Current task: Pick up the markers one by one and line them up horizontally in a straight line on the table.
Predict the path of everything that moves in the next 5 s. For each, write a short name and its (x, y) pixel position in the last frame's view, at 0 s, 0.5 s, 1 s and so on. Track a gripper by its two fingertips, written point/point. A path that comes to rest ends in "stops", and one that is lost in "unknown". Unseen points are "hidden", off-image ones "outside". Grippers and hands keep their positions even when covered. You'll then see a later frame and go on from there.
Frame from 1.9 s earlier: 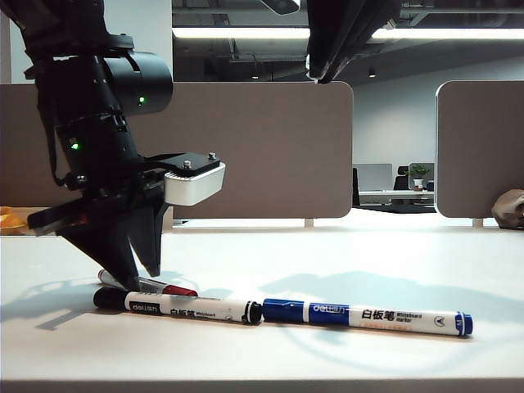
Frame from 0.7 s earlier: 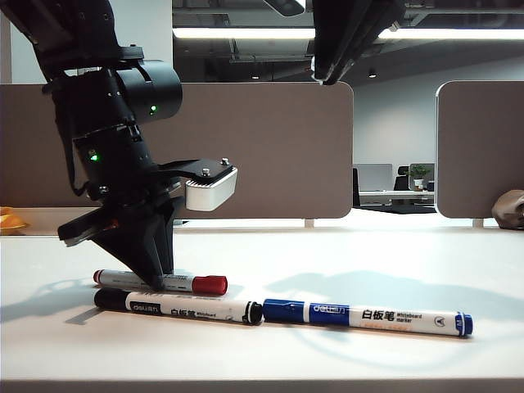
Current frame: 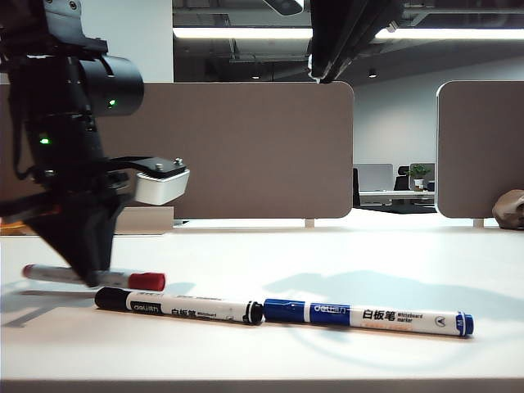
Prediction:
red-capped whiteboard marker: (94, 277) (60, 288) (52, 291) (52, 291) (45, 295) (19, 294) (6, 298) (3, 300) (4, 299) (47, 288) (40, 288)
robot's left gripper: (104, 281)/(96, 286) (57, 285)/(47, 291) (35, 289)/(24, 295) (21, 293)/(12, 298) (6, 309)/(0, 312) outside outside outside outside (30, 299)/(23, 303) (10, 302)/(3, 306)
robot's right gripper: (316, 72)/(323, 79) (314, 71)/(321, 78) (314, 71)/(321, 78) (314, 71)/(321, 77) (310, 68)/(317, 75) (310, 68)/(317, 75) (310, 68)/(317, 75) (304, 64)/(311, 72) stops

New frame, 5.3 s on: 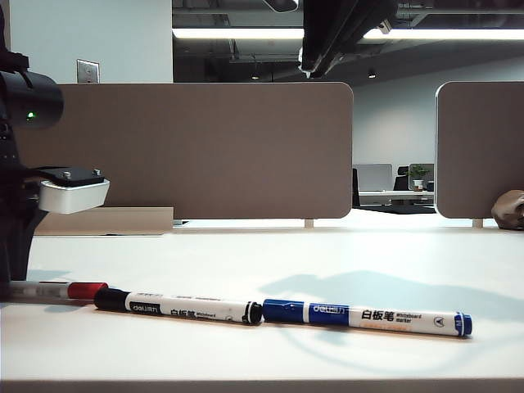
robot's left gripper: (8, 303)/(0, 306) (6, 303)/outside (7, 302)/outside outside outside (20, 266)/outside (60, 191)/(59, 192) outside outside stops
robot's right gripper: (305, 64)/(312, 72) (302, 65)/(310, 72) (301, 65)/(308, 72) (297, 61)/(304, 69) (297, 61)/(304, 69) (296, 62)/(304, 70) (283, 67)/(285, 69) (263, 14)/(265, 16) outside outside outside

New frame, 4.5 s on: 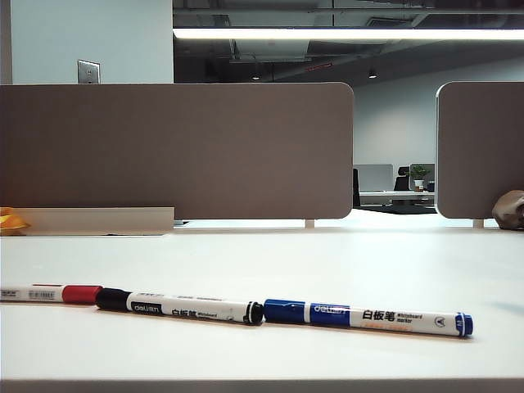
robot's right gripper: outside outside outside outside (512, 59)/(513, 60) (504, 87)/(505, 87) (519, 126)/(521, 126) (489, 116)/(491, 117) (504, 106)/(506, 107) (507, 127)/(508, 128) (507, 127)/(508, 128)

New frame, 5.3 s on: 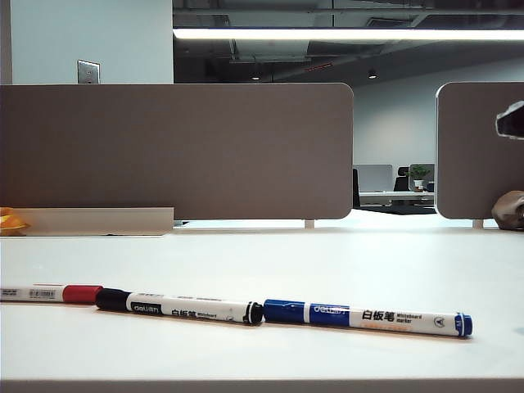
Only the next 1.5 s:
robot's right gripper: (509, 123)/(511, 123) outside outside outside

